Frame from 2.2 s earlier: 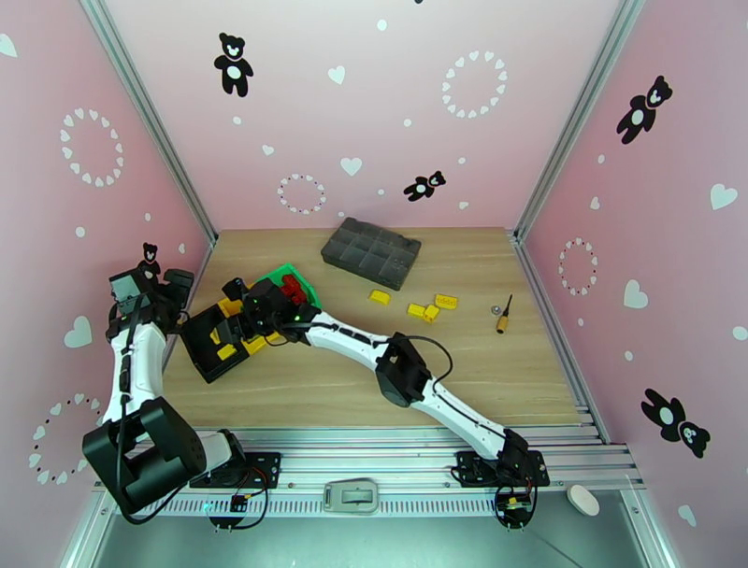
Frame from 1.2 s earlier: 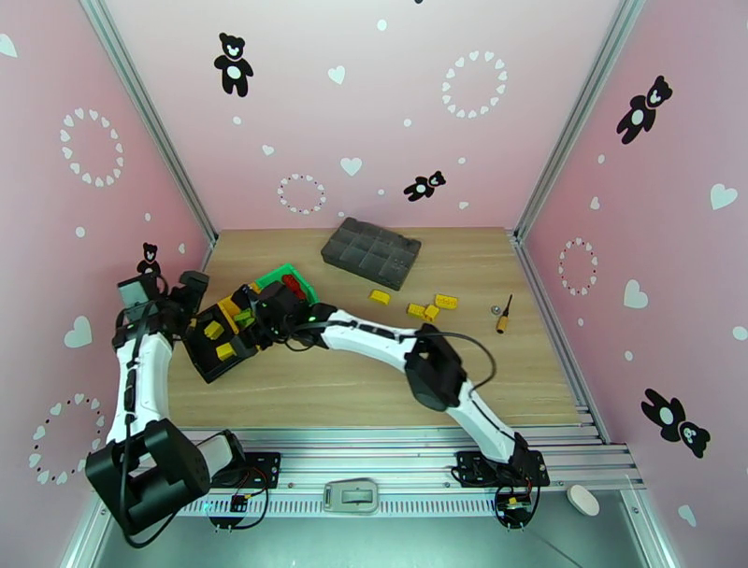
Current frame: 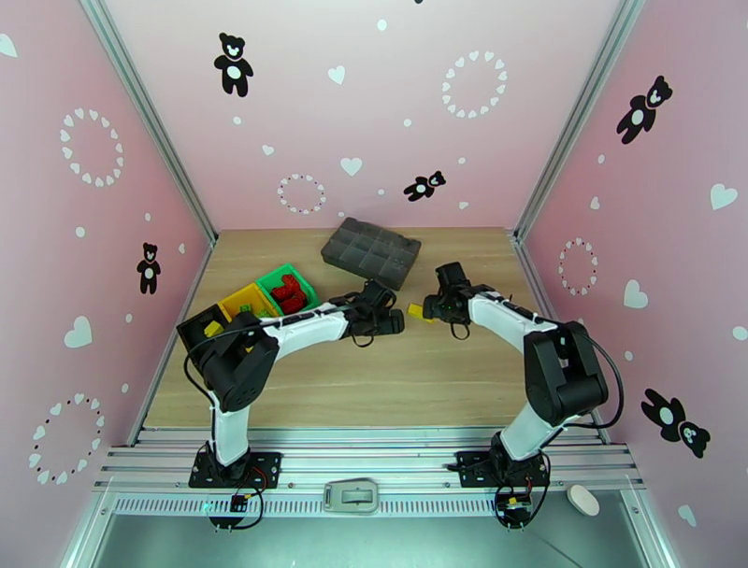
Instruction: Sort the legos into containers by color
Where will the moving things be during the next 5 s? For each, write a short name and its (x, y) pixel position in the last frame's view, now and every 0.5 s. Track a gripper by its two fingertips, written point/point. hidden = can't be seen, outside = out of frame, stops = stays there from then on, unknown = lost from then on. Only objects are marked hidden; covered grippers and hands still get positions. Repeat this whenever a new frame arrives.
small yellow lego brick: (431, 313) (428, 315) (425, 318) (412, 322) (409, 322) (402, 323) (363, 327) (302, 334) (242, 340) (217, 342) (217, 342)
left gripper: (400, 325)/(390, 306) (396, 325)/(387, 307) (393, 326)/(384, 307) (387, 324)/(378, 305) (373, 323)/(362, 303) (355, 321)/(344, 301) (316, 319)/(304, 300) (260, 318)/(249, 298) (204, 316)/(193, 297) (182, 316)/(171, 296) (182, 316)/(172, 296)
right gripper: (427, 319)/(428, 302) (420, 318)/(426, 303) (413, 317)/(423, 305) (402, 325)/(414, 314) (403, 327)/(412, 318) (397, 328)/(406, 319) (360, 332)/(366, 322) (302, 339)/(304, 328) (243, 346)/(242, 333) (219, 350)/(216, 335) (218, 354)/(214, 333)

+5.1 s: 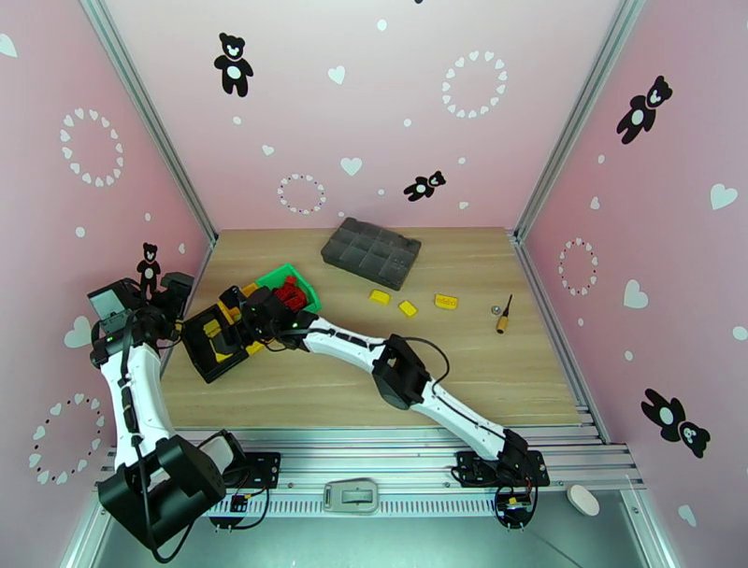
small yellow lego brick: (408, 309) (408, 309) hidden hidden hidden hidden (372, 303) (347, 307) (341, 311) (335, 315) (288, 323)
left gripper: (182, 316)/(172, 296) (235, 296)/(215, 285) (330, 307)/(316, 291) (347, 310)/(333, 295) (351, 310)/(337, 295) (352, 308)/(337, 293) (344, 306)/(328, 294) (338, 307)/(323, 296) (337, 312)/(326, 302) (336, 317)/(328, 307) (289, 326)/(281, 317)
right gripper: (217, 355)/(214, 333) (278, 338)/(277, 319) (378, 323)/(383, 305) (396, 323)/(407, 306) (401, 320)/(411, 306) (399, 317)/(405, 305) (372, 313)/(375, 301) (350, 316)/(351, 304) (346, 321)/(346, 306) (342, 325)/(341, 308) (352, 322)/(353, 305)

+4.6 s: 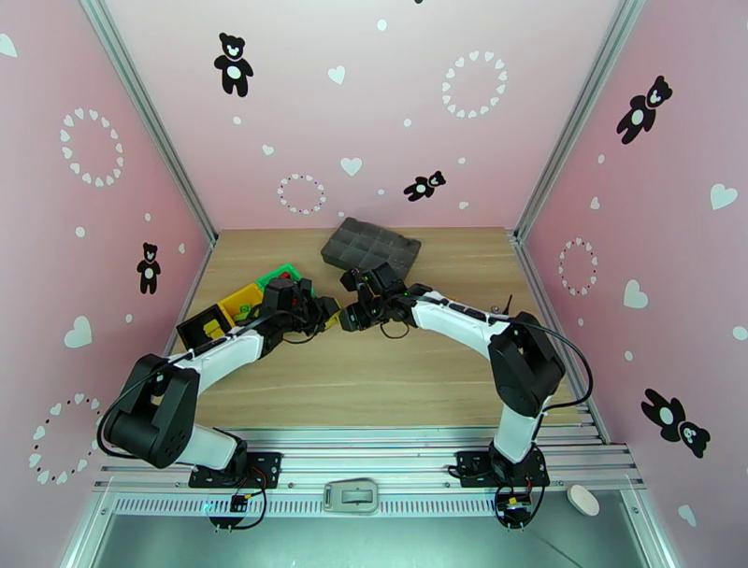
small yellow lego brick: (334, 316) (276, 325) (228, 334) (225, 341) hidden hidden hidden hidden hidden (229, 345) (229, 345)
long yellow lego brick: hidden hidden hidden hidden hidden hidden (445, 302) hidden hidden hidden (376, 273)
left gripper: (335, 318)/(328, 309) (277, 328)/(269, 320) (229, 337)/(220, 328) (224, 338)/(210, 326) (237, 335)/(220, 321) (261, 329)/(243, 315) (286, 324)/(266, 309) (310, 323)/(288, 308) (334, 325)/(310, 312) (356, 324)/(332, 311) (374, 316)/(350, 300)
right gripper: (341, 326)/(340, 309) (354, 322)/(356, 304) (371, 316)/(375, 299) (400, 307)/(407, 291) (415, 304)/(422, 290) (423, 305)/(431, 292) (432, 306)/(440, 294) (418, 303)/(425, 291) (390, 298)/(396, 285) (373, 288)/(378, 275) (371, 280)/(376, 268)

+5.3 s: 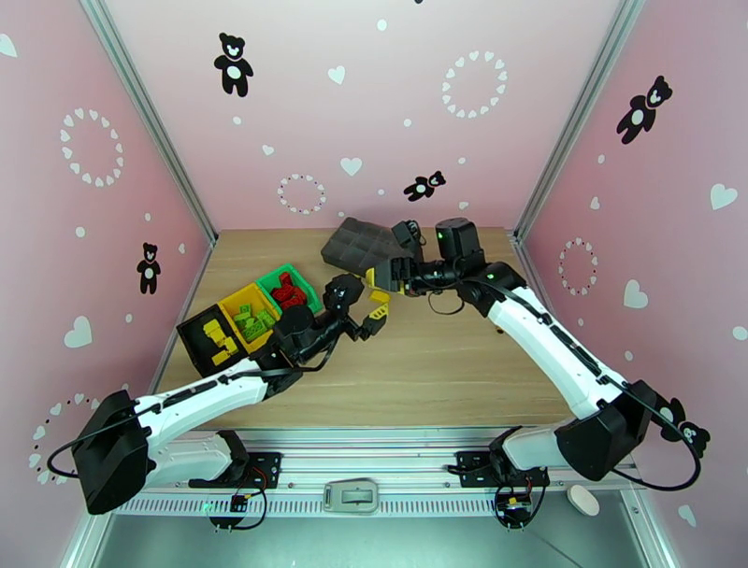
long yellow lego brick: (373, 277) (371, 280) (370, 284) (370, 282) (354, 280) hidden hidden hidden hidden hidden (208, 346)
left gripper: (386, 307)/(360, 291) (382, 303)/(361, 284) (379, 299)/(362, 278) (380, 294)/(365, 276) (363, 287)/(348, 276) (294, 296)/(280, 291) (237, 315)/(224, 311) (223, 325)/(206, 320) (243, 323)/(223, 316) (275, 318)/(252, 308) (305, 313)/(280, 300)
right gripper: (369, 284)/(373, 272) (369, 287)/(372, 275) (369, 291)/(372, 278) (371, 291)/(374, 274) (375, 279)/(383, 263) (373, 289)/(381, 272) (367, 301)/(374, 283) (365, 306)/(372, 289) (366, 308)/(374, 291) stops

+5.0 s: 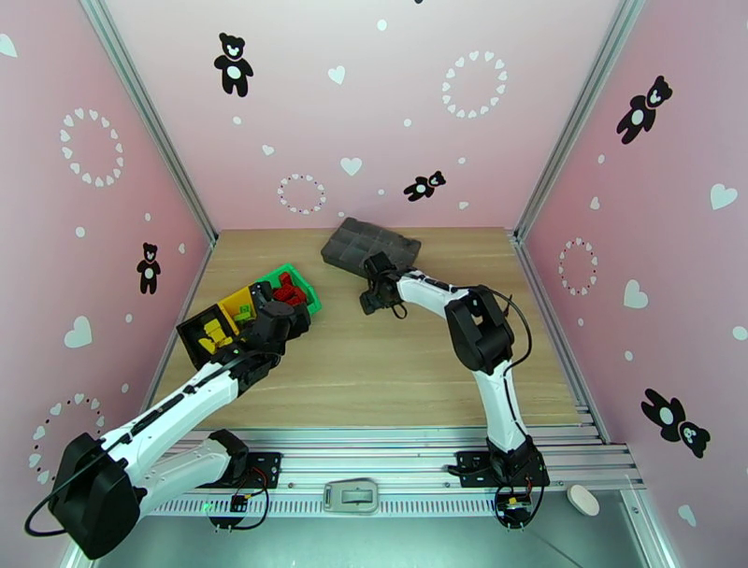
small yellow lego brick: hidden hidden hidden hidden hidden hidden (356, 280) (346, 290) (339, 296) (335, 300) (330, 304)
left gripper: (305, 313)/(280, 300) (305, 313)/(280, 300) (305, 313)/(280, 300) (306, 313)/(281, 300) (306, 313)/(282, 300) (302, 310)/(277, 297) (306, 302)/(285, 290) (321, 297)/(302, 286) (329, 300)/(314, 287) (335, 305)/(323, 292) (330, 308)/(323, 298)
right gripper: (367, 311)/(379, 293) (364, 310)/(378, 292) (364, 309)/(378, 292) (367, 308)/(378, 293) (370, 306)/(379, 294) (372, 310)/(380, 298) (361, 295)/(366, 285) (349, 299)/(352, 288) (343, 305)/(344, 293) (340, 309)/(340, 296) (339, 314)/(338, 298)

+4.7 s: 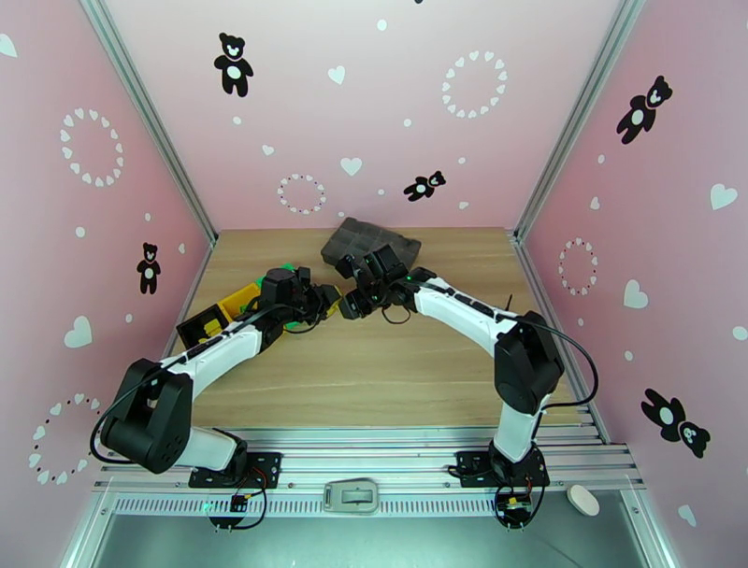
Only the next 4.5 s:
small yellow lego brick: (334, 300) (328, 306) hidden (215, 337) (215, 338) (215, 338) (215, 338) hidden (213, 337) (210, 337)
left gripper: (335, 306)/(327, 296) (327, 308)/(320, 299) (235, 318)/(225, 309) (217, 337)/(208, 328) (217, 324)/(200, 313) (231, 279)/(204, 273) (246, 234)/(208, 233) (259, 264)/(222, 263) (255, 295)/(217, 296) (265, 304)/(221, 306)
right gripper: (340, 310)/(340, 296) (338, 317)/(337, 299) (352, 317)/(355, 299) (356, 323)/(358, 305) (362, 317)/(367, 300) (392, 286)/(416, 276) (422, 255)/(465, 253) (454, 264)/(501, 265) (458, 290)/(506, 292) (458, 310)/(506, 311)

